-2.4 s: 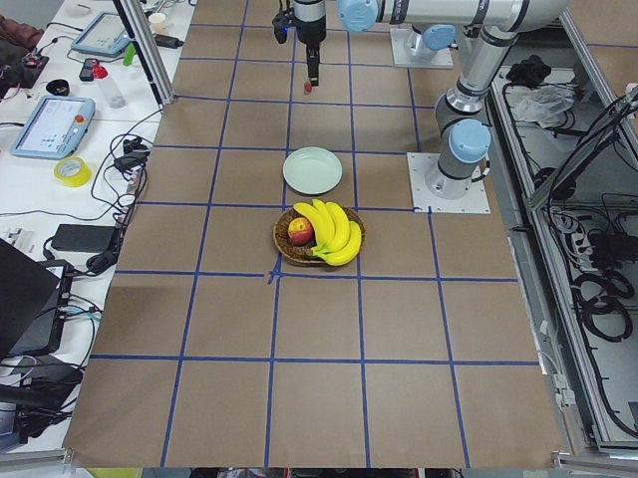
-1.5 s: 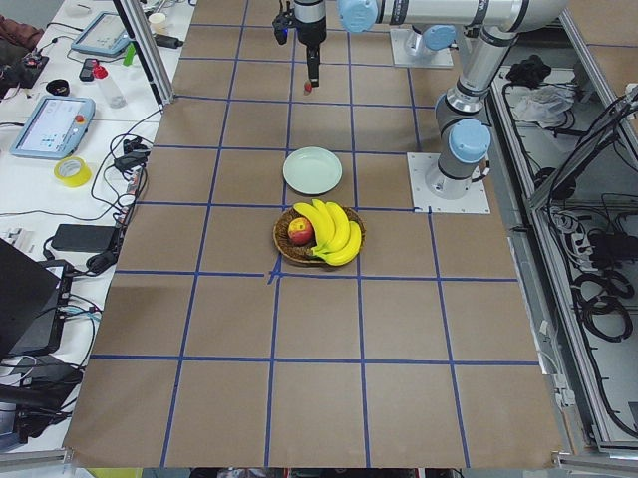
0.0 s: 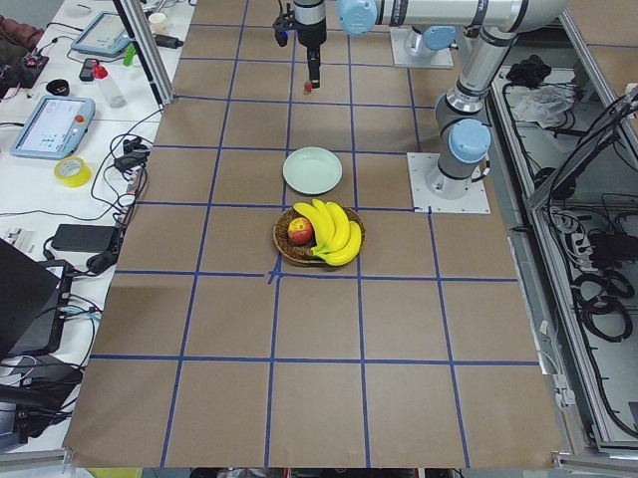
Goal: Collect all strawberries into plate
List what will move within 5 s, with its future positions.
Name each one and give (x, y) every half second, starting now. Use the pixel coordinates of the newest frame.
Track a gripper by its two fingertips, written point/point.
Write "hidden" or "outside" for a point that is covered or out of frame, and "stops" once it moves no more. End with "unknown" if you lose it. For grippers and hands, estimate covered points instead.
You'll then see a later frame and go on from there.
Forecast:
robot's right gripper: outside outside outside (303, 24)/(304, 10) (313, 73)/(315, 58) (306, 90)/(310, 76) (303, 94)/(307, 80) (306, 95)/(309, 83) (309, 95)/(311, 88) (306, 94)/(307, 89) (313, 110)/(314, 106)

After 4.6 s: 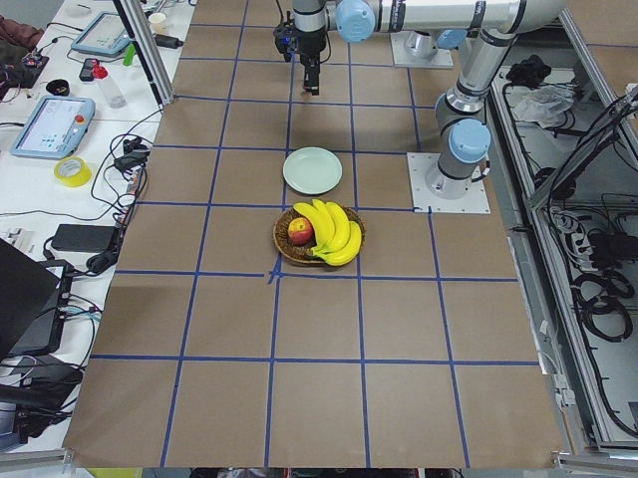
robot's right gripper: (306, 95)/(307, 90) (314, 114)/(316, 110) (318, 126)/(320, 121) (317, 110)/(322, 95) (307, 79)/(313, 64) (307, 80)/(312, 67) (310, 86)/(314, 75) (310, 85)/(312, 81) (315, 106)/(318, 103) (316, 122)/(319, 119) (311, 113)/(317, 100)

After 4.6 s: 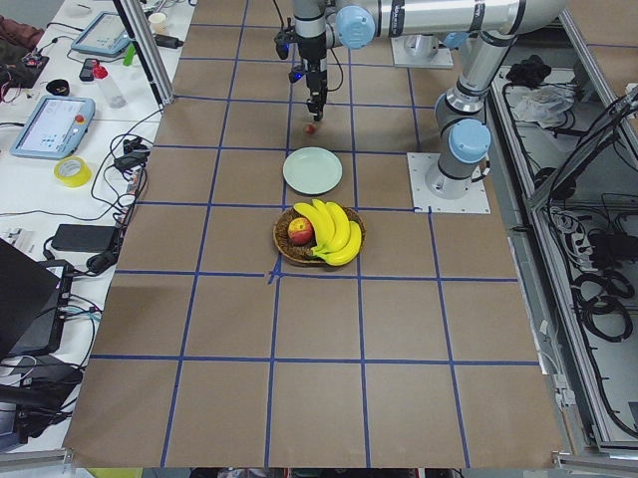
robot's right gripper: (316, 122)/(319, 118) (310, 108)/(316, 94) (304, 70)/(308, 56) (315, 56)/(317, 43) (317, 51)/(318, 39) (316, 52)/(318, 41) (317, 52)/(318, 46) (316, 53)/(317, 49) (311, 80)/(313, 76) (304, 112)/(307, 108) (309, 123)/(312, 118)

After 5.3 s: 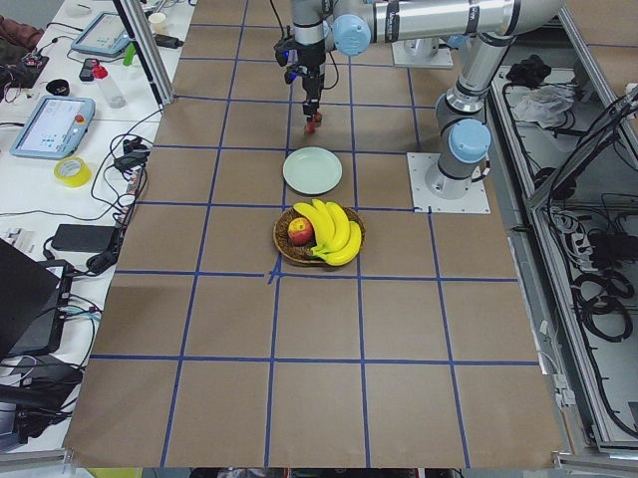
robot's left gripper: (317, 110)/(317, 94) (317, 112)/(317, 96) (316, 112)/(316, 95) (313, 107)/(312, 89) (305, 109)/(306, 89) (307, 124)/(309, 105) (307, 129)/(309, 110) (309, 133)/(312, 114) (311, 137)/(314, 118) stops
robot's right gripper: (310, 123)/(314, 115) (304, 96)/(310, 83) (290, 37)/(295, 25) (298, 1)/outside outside outside stops

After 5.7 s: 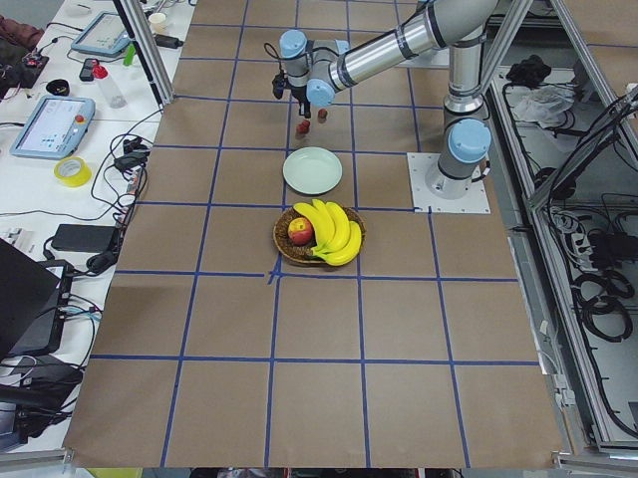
red strawberry: (305, 124) (305, 124) (305, 124) (305, 124) (305, 124) (301, 122) (297, 119) (293, 115) stops
robot's left gripper: (308, 119)/(308, 119) (307, 126)/(308, 115) (303, 133)/(307, 115) (302, 136)/(310, 118) (302, 137)/(310, 120) (301, 137)/(309, 120) (305, 134)/(308, 127) (303, 130)/(306, 124) (295, 128)/(298, 122) (291, 158)/(294, 150) (312, 173)/(314, 165)

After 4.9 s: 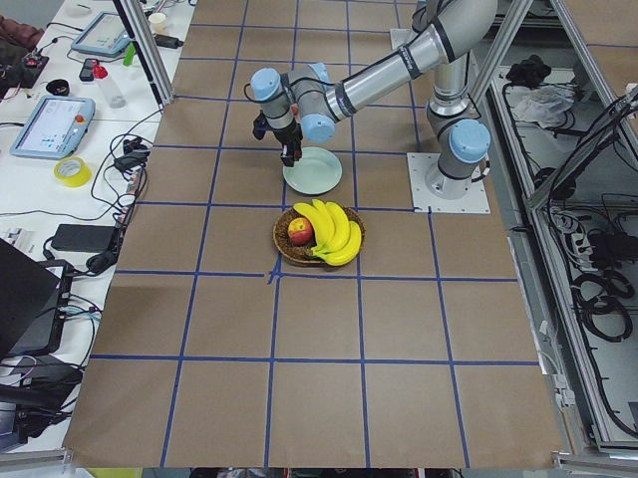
red strawberry: (294, 112) (294, 112) (294, 112) (294, 112) (294, 112) (294, 112) (294, 112) hidden hidden hidden (279, 108)
robot's left gripper: (309, 171)/(311, 164) (310, 174)/(312, 163) (298, 163)/(303, 143) (289, 126)/(291, 104) (290, 116)/(287, 95) (298, 119)/(289, 101) (300, 122)/(291, 105) (301, 123)/(293, 109) (300, 122)/(294, 111) (294, 115)/(291, 109) (282, 119)/(280, 112)

